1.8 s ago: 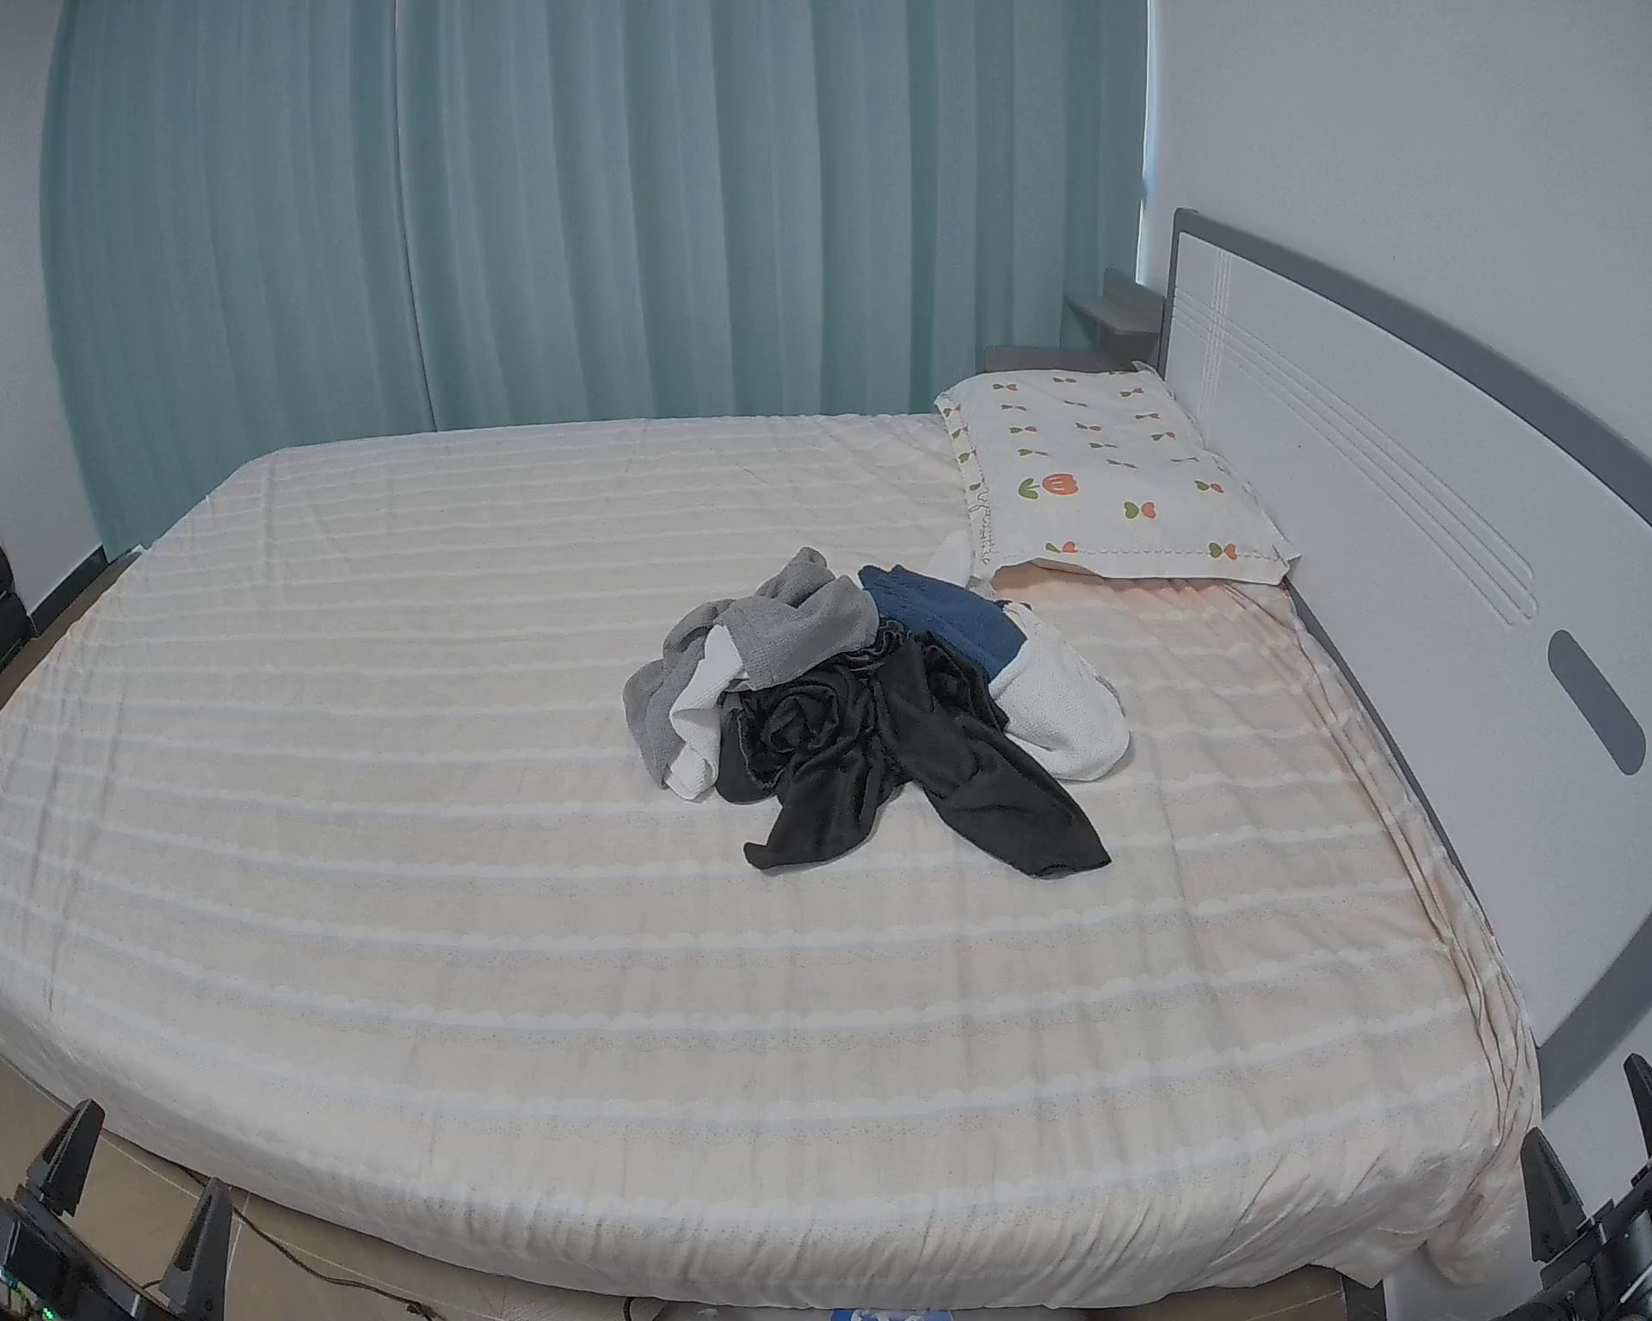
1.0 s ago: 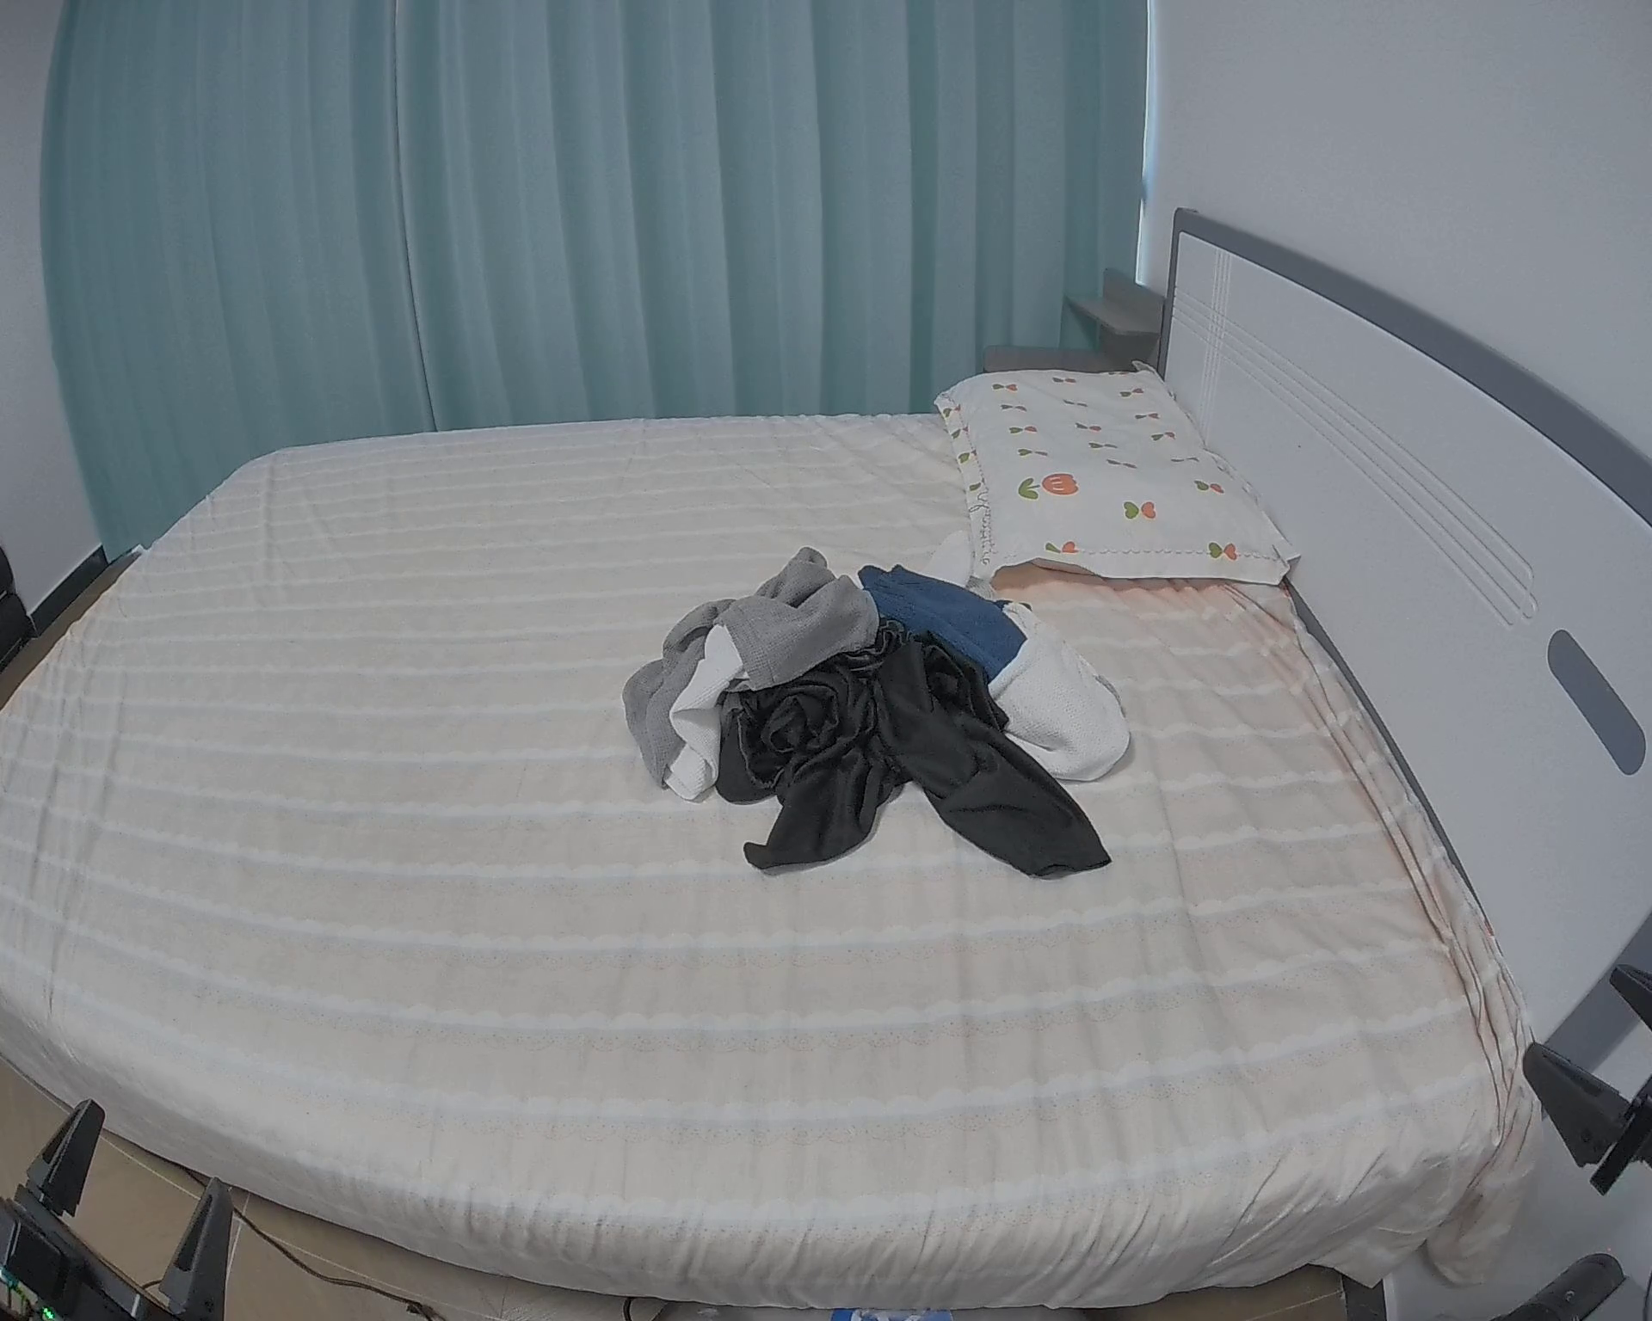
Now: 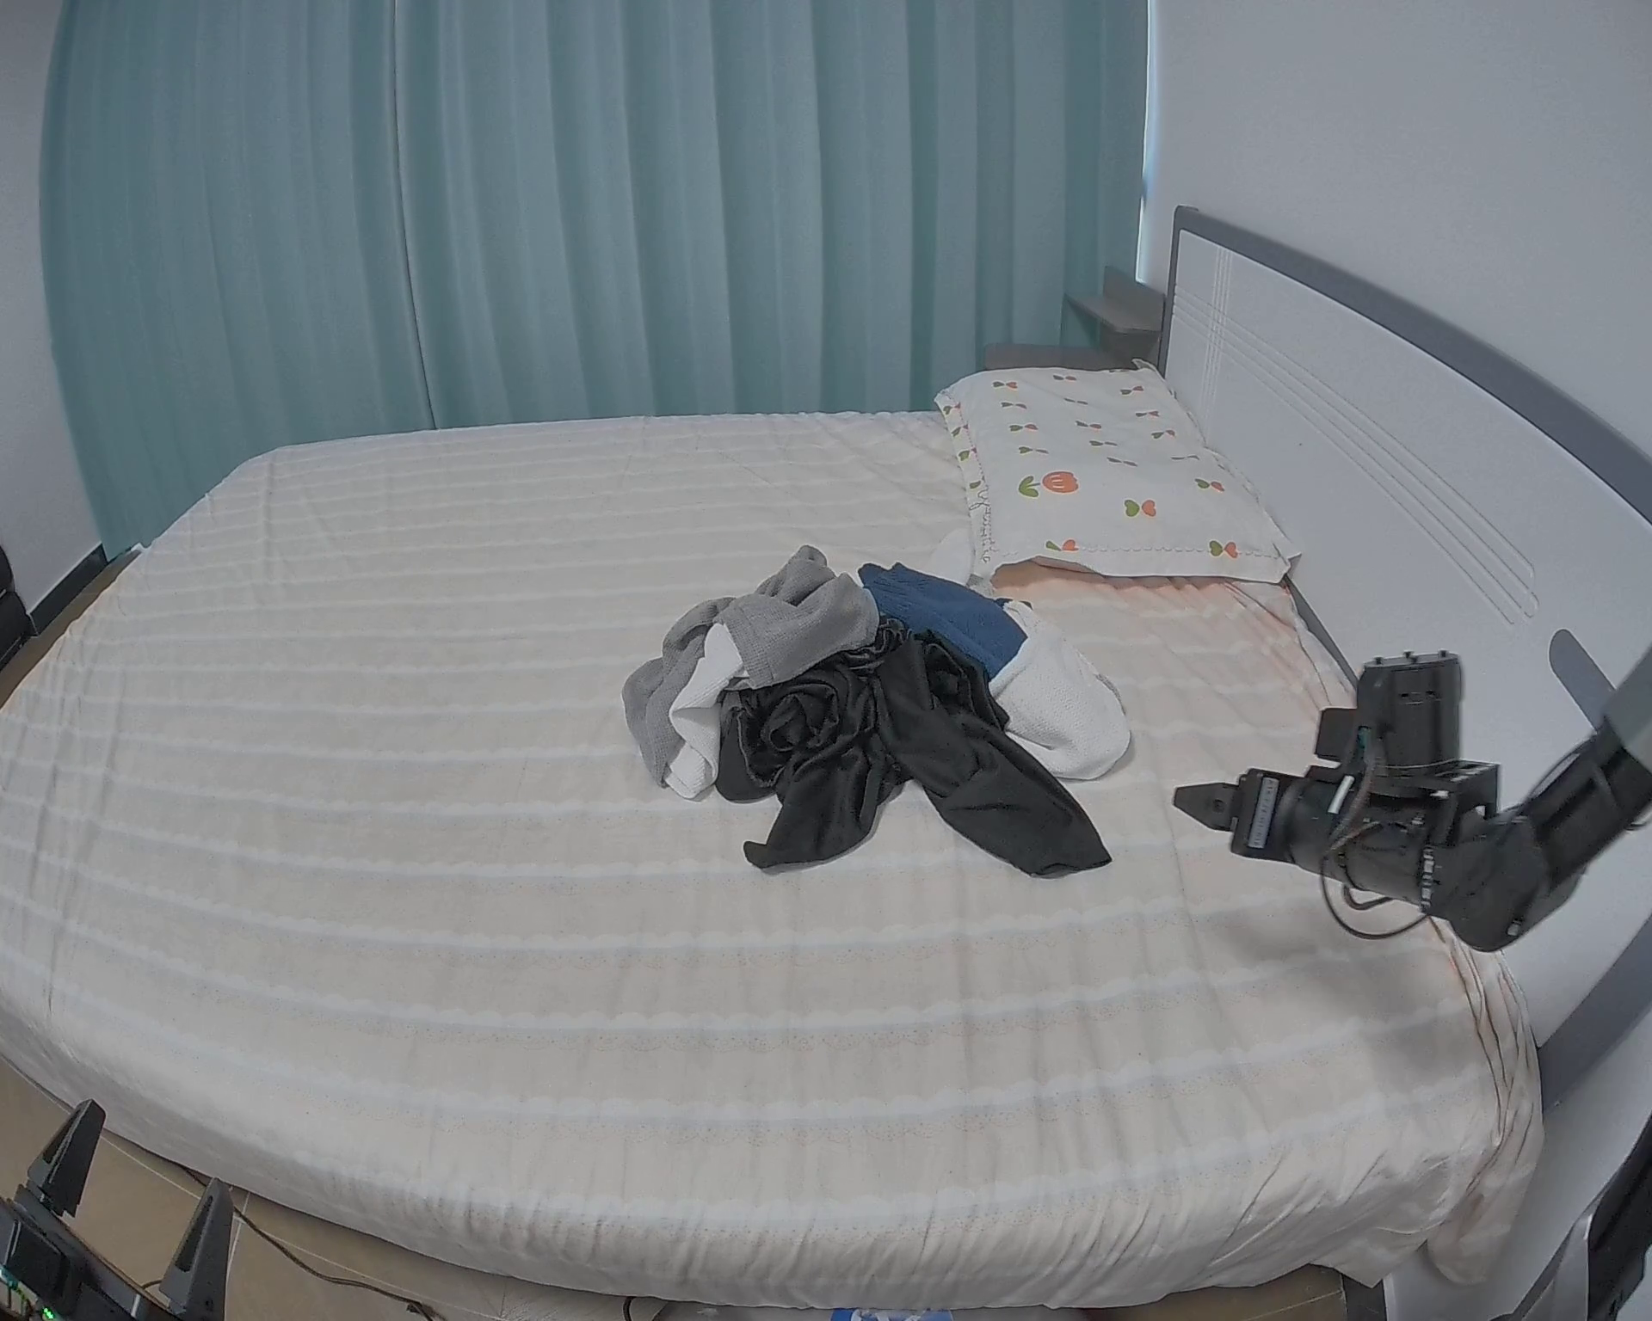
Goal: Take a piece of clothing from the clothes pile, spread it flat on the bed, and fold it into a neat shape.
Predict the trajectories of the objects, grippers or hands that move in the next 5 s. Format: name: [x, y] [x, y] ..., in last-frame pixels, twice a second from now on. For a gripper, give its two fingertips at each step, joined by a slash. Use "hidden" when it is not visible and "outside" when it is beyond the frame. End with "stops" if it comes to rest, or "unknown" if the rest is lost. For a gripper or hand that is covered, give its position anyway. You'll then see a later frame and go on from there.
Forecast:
black T-shirt: [906, 761] [906, 761] [906, 761] [906, 761] [909, 766] [924, 805] [938, 836] [940, 839] [941, 840] [941, 833] [939, 817]
robot's left gripper: [97, 1105]/[217, 1181] [97, 1105]/[216, 1181] [97, 1105]/[217, 1181] [97, 1105]/[216, 1181] [97, 1105]/[216, 1181] [96, 1104]/[216, 1181] [76, 1086]/[191, 1161] [65, 932]/[173, 1022] [351, 887]/[476, 936] [616, 916]/[750, 938] [733, 904]/[865, 917]
robot's right gripper: [1181, 783]/[1281, 802] [1068, 789]/[1153, 836] [1022, 803]/[1106, 850] [1013, 811]/[1069, 842] [1038, 847]/[1043, 851] [1055, 906]/[1061, 910] [1108, 959]/[1114, 963] [1116, 916]/[1121, 919] [1113, 909]/[1117, 912] [1094, 857]/[1099, 862] [1032, 693]/[1038, 700]

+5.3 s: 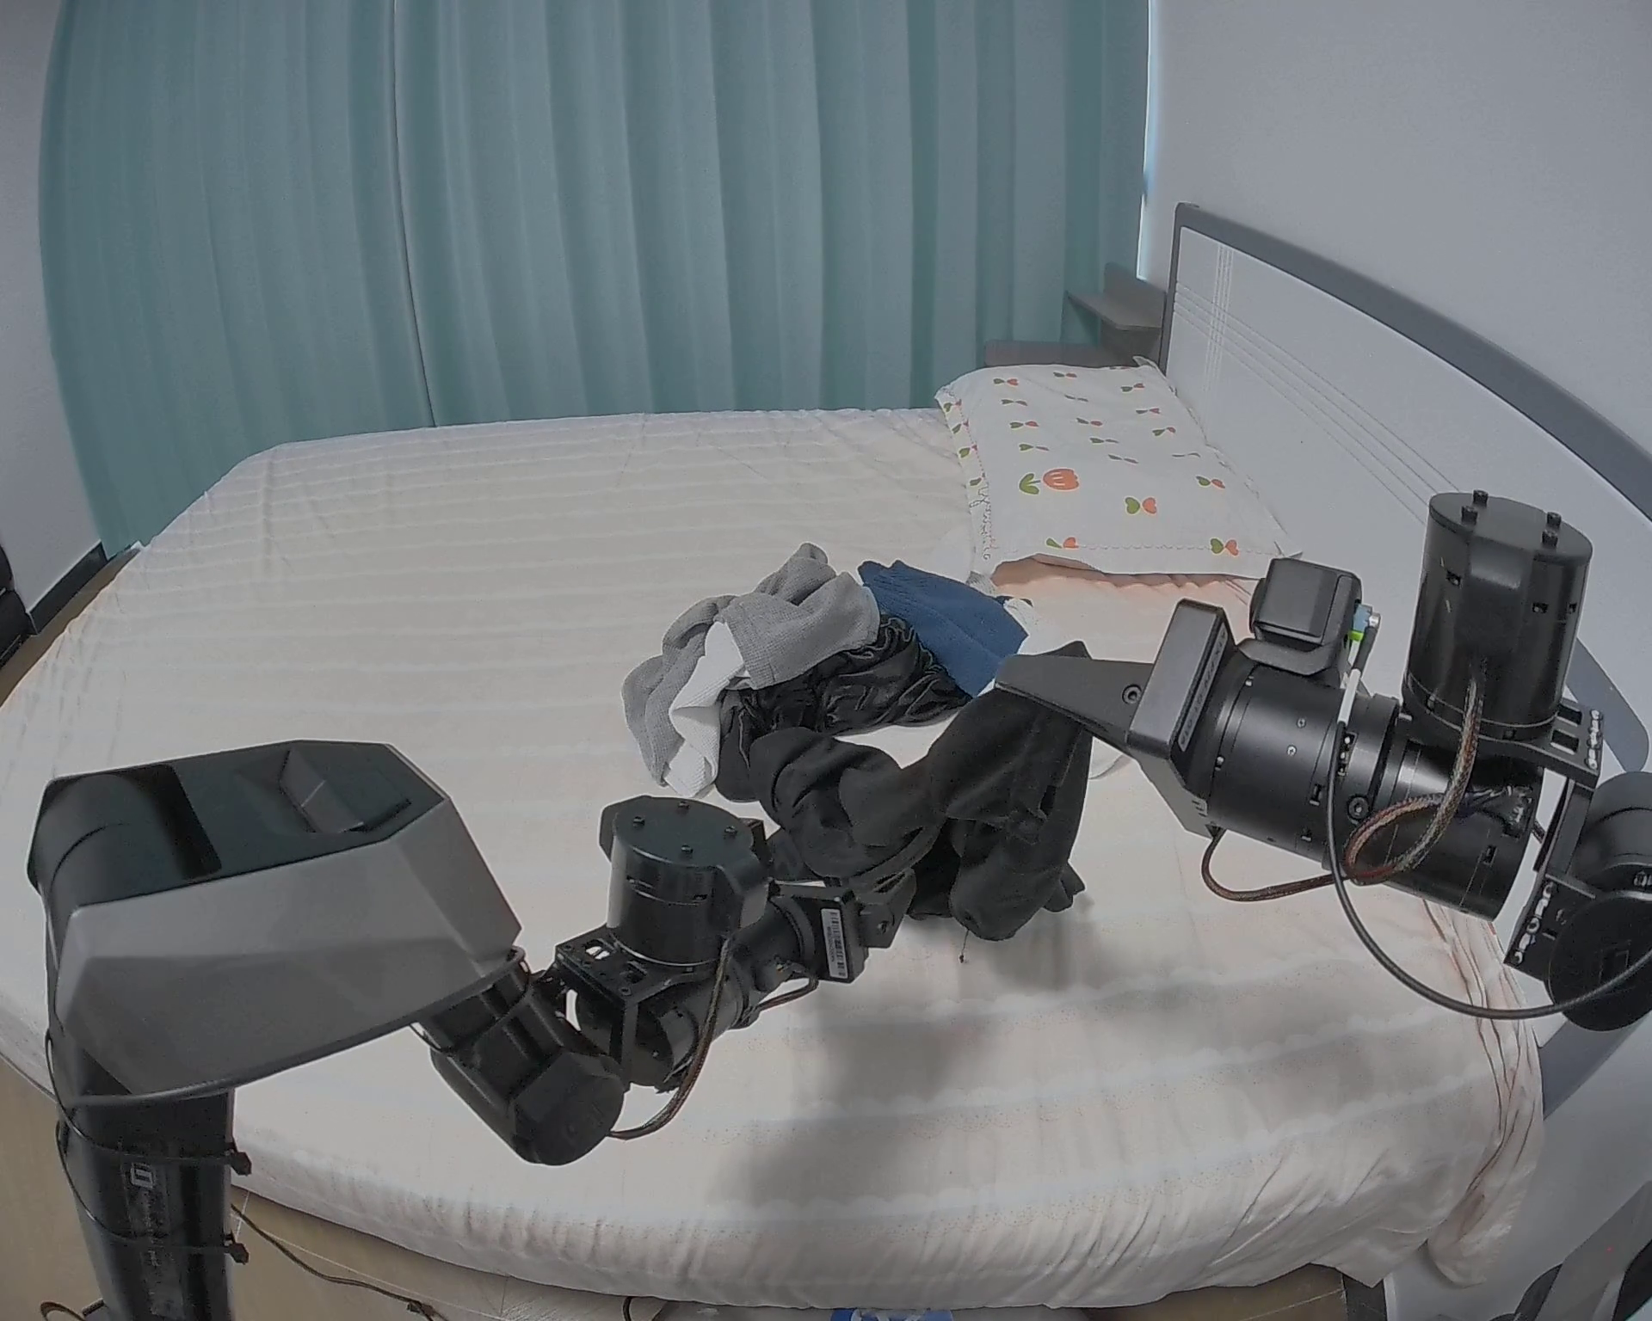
black T-shirt: [939, 808] [974, 788] [1006, 789] [991, 827] [964, 873] [937, 920] [915, 937] [908, 945] [905, 945] [903, 938] [915, 932]
robot's left gripper: [769, 867]/[902, 874] [777, 863]/[901, 860] [704, 870]/[812, 856] [735, 868]/[742, 866] [697, 849]/[703, 845] [675, 888]/[681, 884] [660, 886]/[666, 881] [649, 916]/[655, 910] [654, 921]/[660, 915] [654, 918]/[660, 913] [653, 907]/[658, 902]
robot's right gripper: [1014, 650]/[1019, 657] [1075, 551]/[1080, 560] [1154, 497]/[1157, 506] [1140, 611]/[1145, 618] [1149, 739]/[1153, 745] [1154, 770]/[1159, 776] [1184, 809]/[1188, 814] [1185, 839]/[1190, 844] [1177, 851]/[1181, 856] stops

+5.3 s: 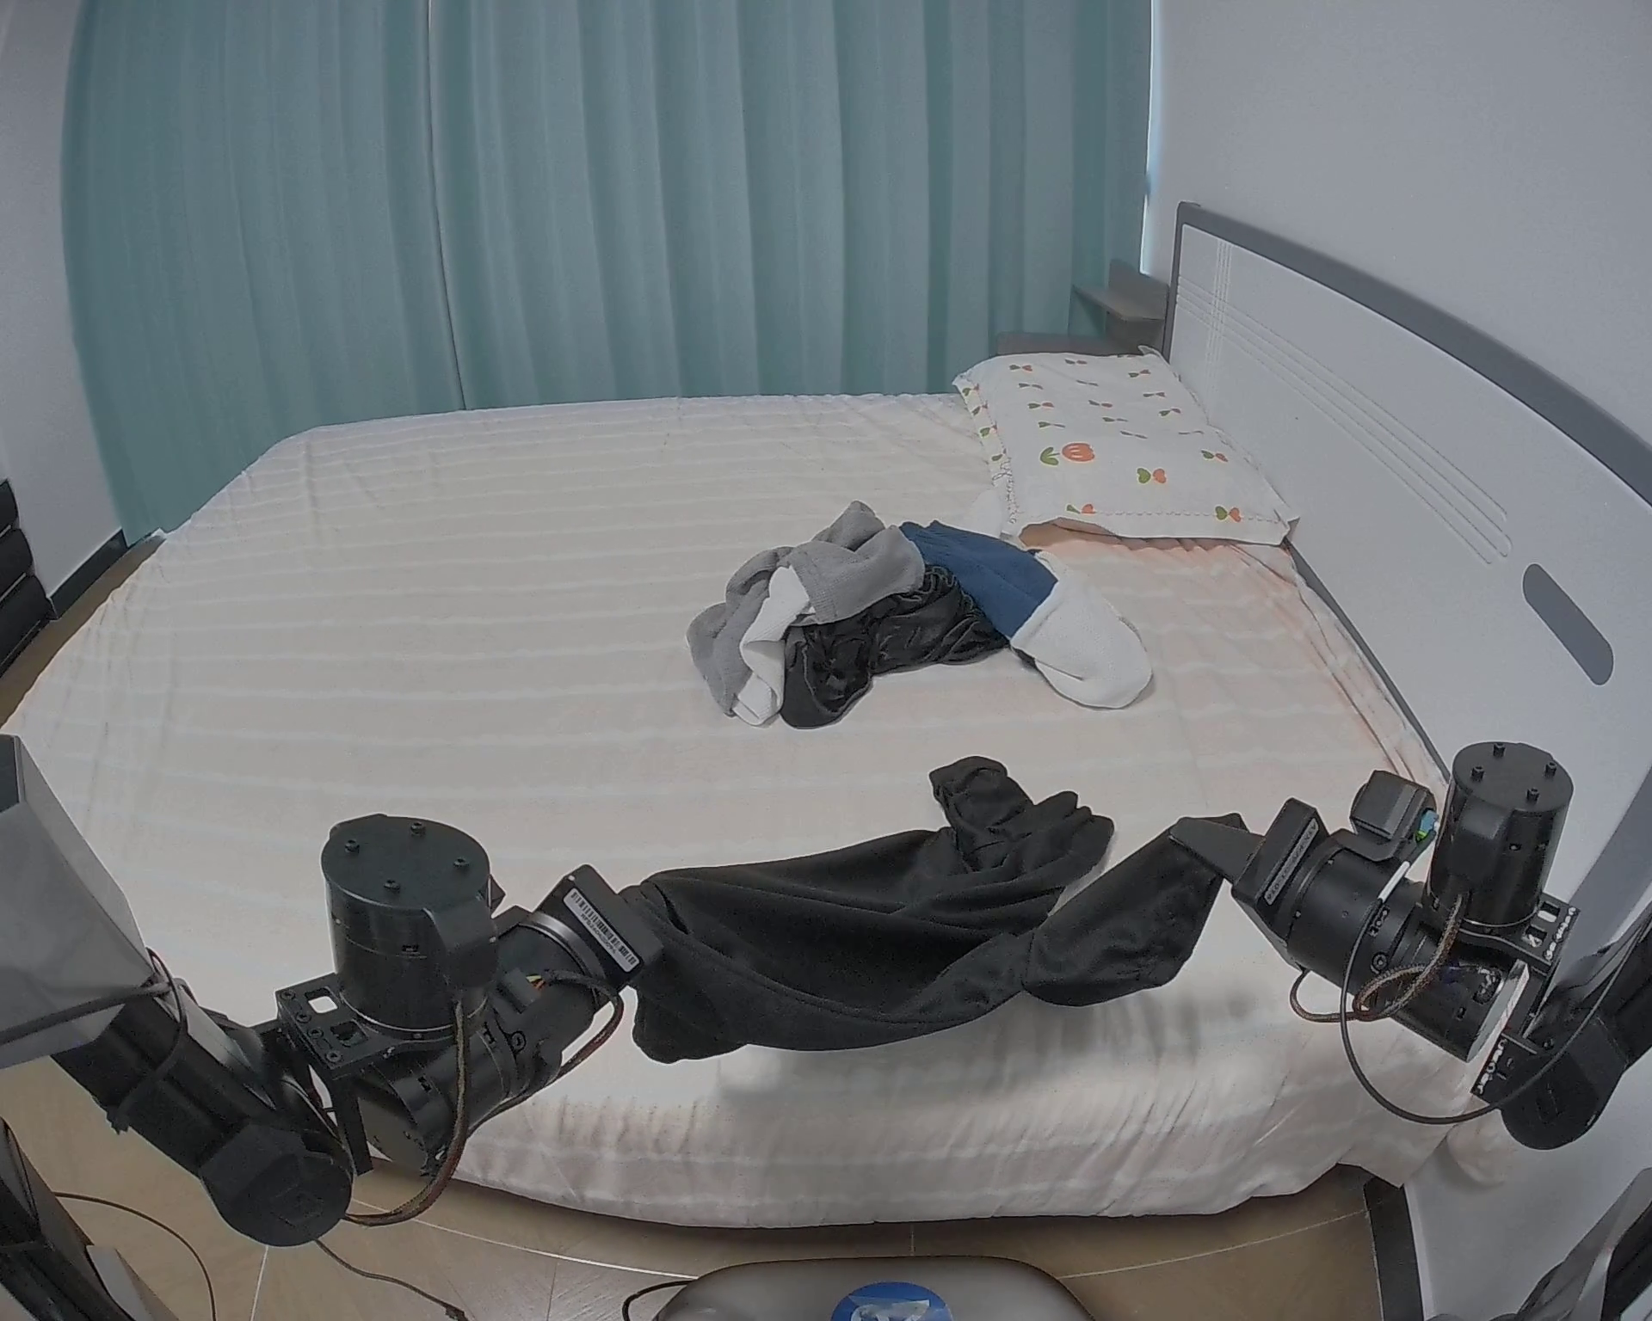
black T-shirt: [921, 929] [934, 930] [946, 932] [955, 937] [962, 942] [971, 950] [978, 955] [989, 940] [995, 910] [994, 810] [979, 729]
robot's left gripper: [649, 899]/[655, 894] [636, 878]/[642, 872] [631, 872]/[637, 866] [631, 872]/[636, 866] [631, 876]/[636, 871] [629, 878]/[634, 873] [635, 889]/[641, 883] [655, 906]/[662, 901] [641, 865]/[648, 860] [589, 730]/[596, 723] [554, 596]/[560, 588]
robot's right gripper: [1186, 814]/[1191, 819] [1198, 784]/[1202, 789] [1200, 773]/[1204, 779] [1200, 769]/[1204, 775] [1202, 767]/[1206, 773] [1203, 765]/[1207, 772] [1210, 764]/[1213, 770] [1220, 768]/[1223, 775] [1274, 694]/[1276, 700] [1371, 439]/[1372, 448] [1429, 263]/[1431, 274]

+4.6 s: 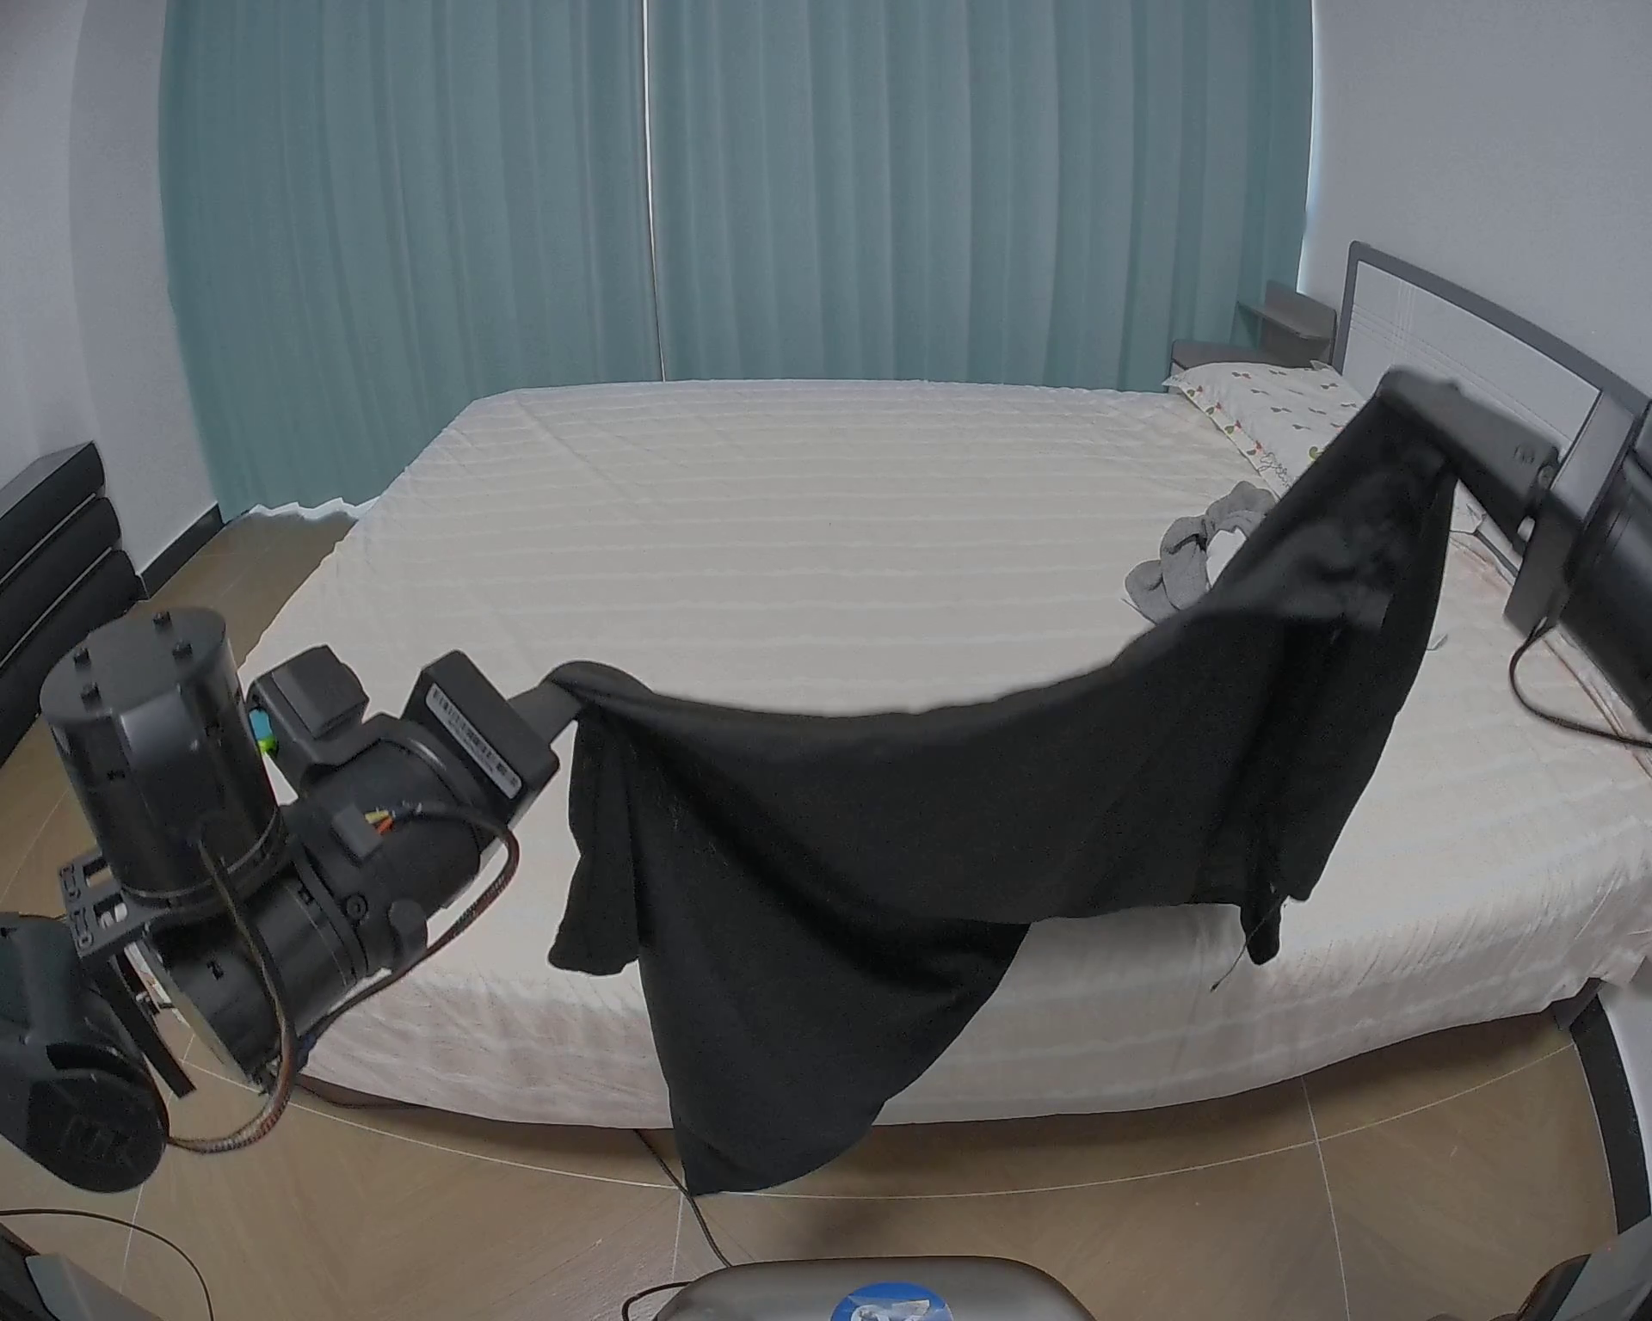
black T-shirt: [994, 787] [978, 731] [962, 763] [938, 835] [925, 907] [914, 973] [902, 1016] [899, 1027] stops
robot's left gripper: [578, 689]/[584, 681] [561, 587]/[567, 579] [606, 596]/[612, 588] [622, 623]/[627, 617] [639, 619]/[643, 613] [668, 702]/[672, 697] [638, 799]/[697, 718] [583, 833]/[639, 755] [611, 848]/[642, 753] [534, 804]/[570, 707] [597, 881]/[658, 796]
robot's right gripper: [1408, 356]/[1408, 367] [1409, 274]/[1411, 284] [1322, 329]/[1325, 337] [1273, 448]/[1277, 454] [1246, 475]/[1249, 481] [1182, 583]/[1186, 587] [1111, 673]/[1172, 728] [1138, 767]/[1199, 820] [1139, 777]/[1200, 830] stops

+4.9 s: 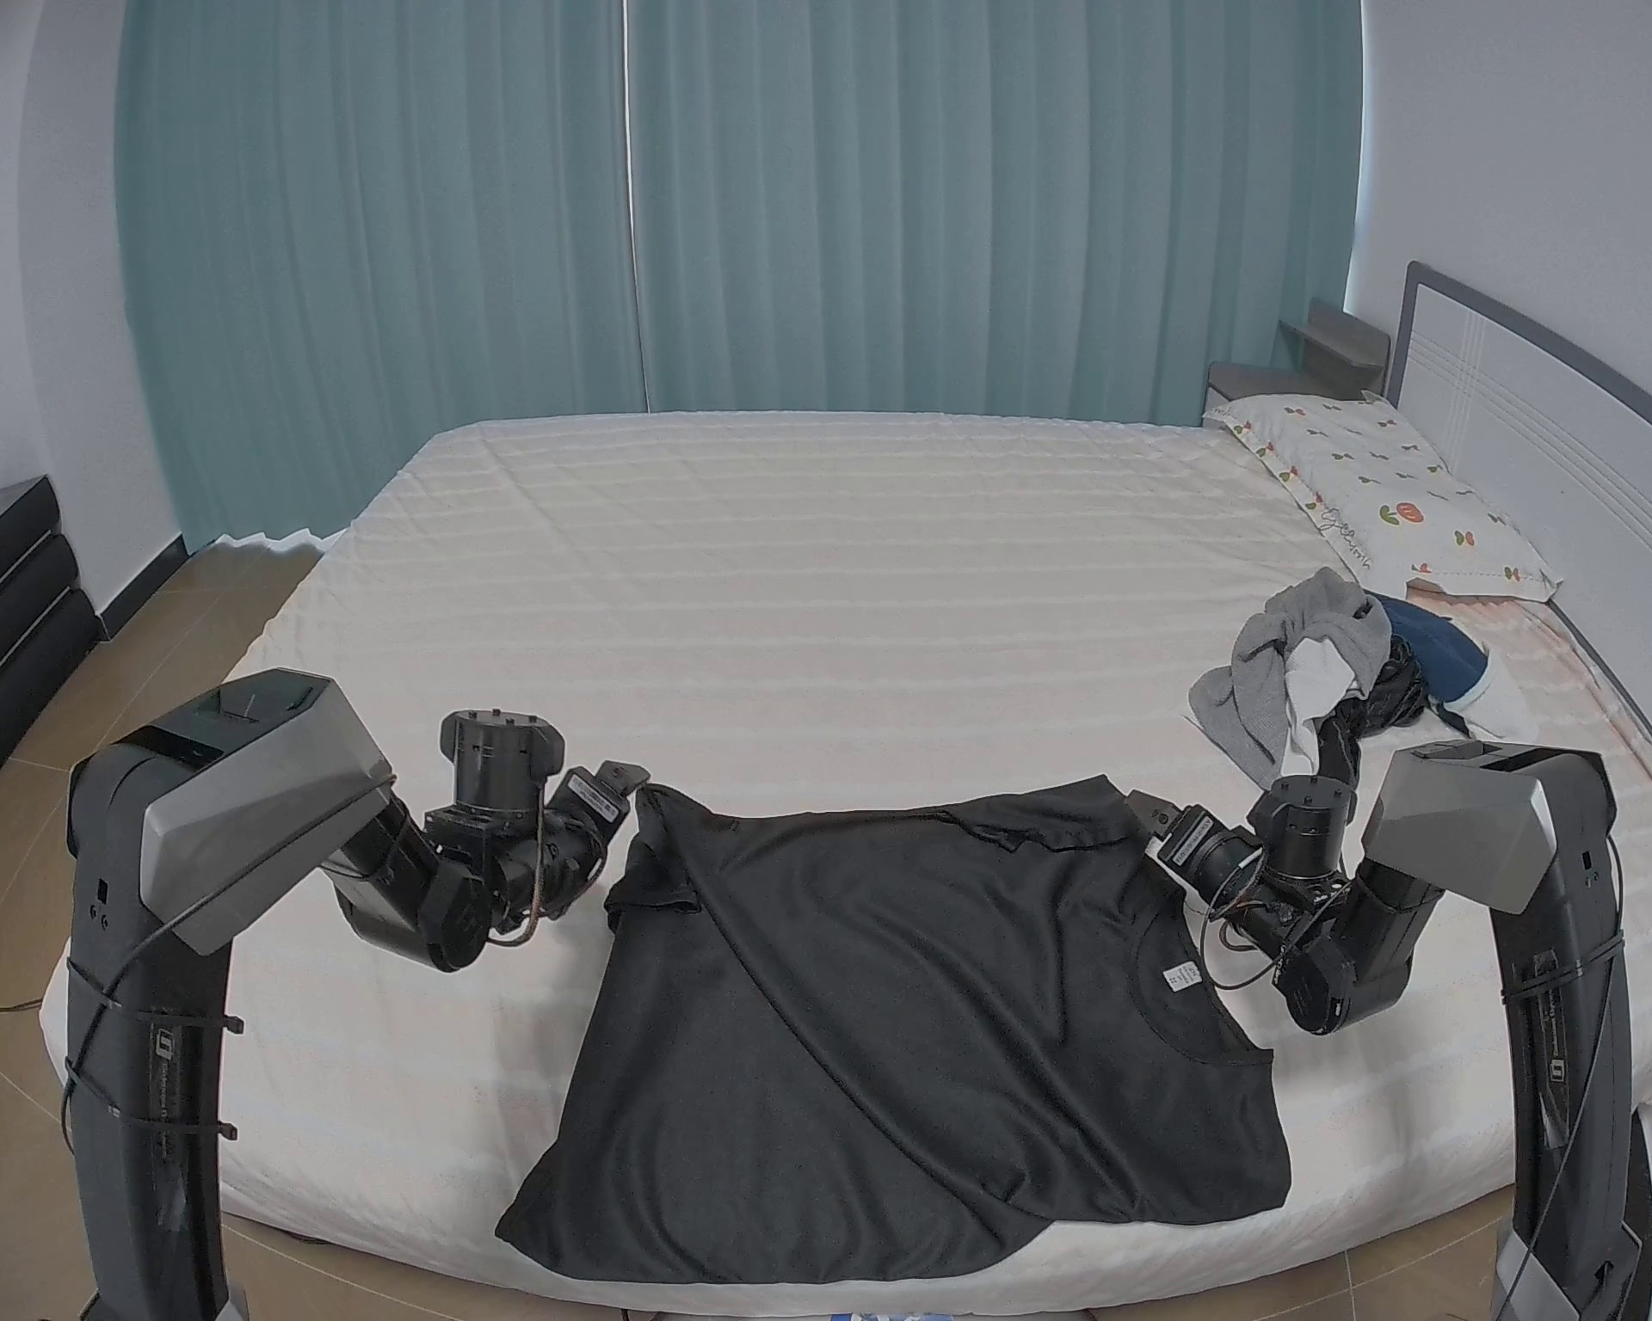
black T-shirt: [898, 1035] [898, 1035] [887, 1032] [877, 1030] [869, 1028] [867, 1027] [871, 1022] [880, 1005] stops
robot's left gripper: [587, 864]/[644, 777] [616, 903]/[683, 821] [622, 874]/[627, 870] [549, 819]/[552, 815] [513, 816]/[527, 794] [504, 843]/[544, 755] [501, 844]/[540, 755] [501, 843]/[541, 754] [502, 842]/[541, 754] [506, 846]/[545, 757] [513, 853]/[554, 761]
robot's right gripper: [1138, 787]/[1199, 840] [1139, 786]/[1201, 839] [1139, 785]/[1201, 838] [1141, 784]/[1202, 837] [1139, 788]/[1200, 841] [1125, 795]/[1186, 847] [1138, 796]/[1142, 799] [1160, 710]/[1163, 713] [1168, 712]/[1217, 755] [1196, 797]/[1259, 852] [1240, 863]/[1295, 932]

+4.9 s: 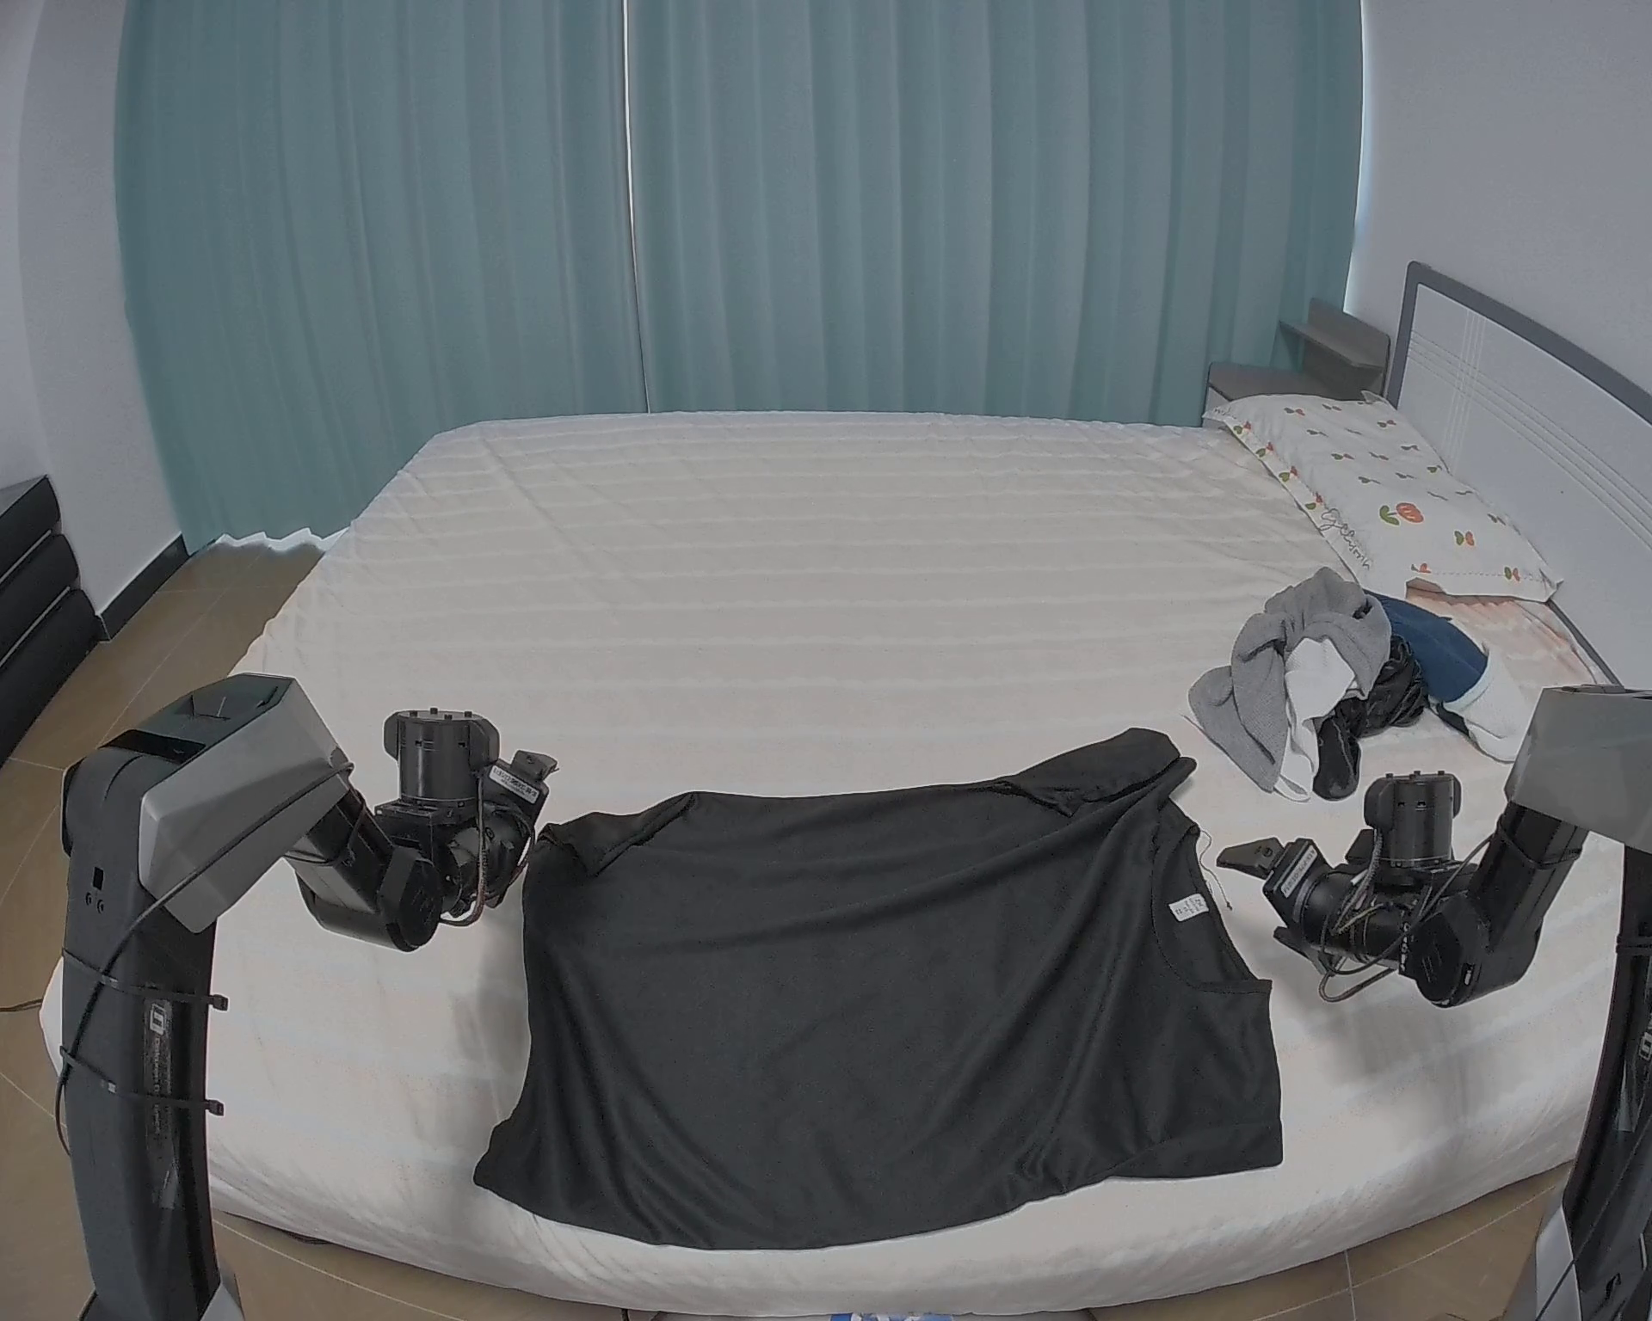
black T-shirt: [883, 1001] [883, 1001] [883, 957] [883, 927] [883, 908] [880, 908] [875, 908] [872, 900] [874, 882] [872, 862] [868, 852]
robot's left gripper: [512, 857]/[552, 765] [539, 861]/[587, 765] [513, 950]/[568, 854] [498, 1035]/[571, 958] [499, 1080]/[584, 1015] [519, 1058]/[530, 1051] [465, 1055]/[470, 1053] [465, 1020]/[470, 1017] [479, 982]/[483, 978] [489, 942]/[492, 937] [493, 943]/[496, 938]
robot's right gripper: [1231, 849]/[1284, 921] [1256, 907]/[1318, 965] [1248, 921]/[1313, 978] [1244, 930]/[1310, 986] [1244, 932]/[1309, 987] [1238, 936]/[1305, 990] [1221, 958]/[1291, 1006] [1207, 952]/[1240, 975] [1216, 880]/[1219, 883] [1216, 792]/[1219, 795] [1204, 774]/[1213, 785]

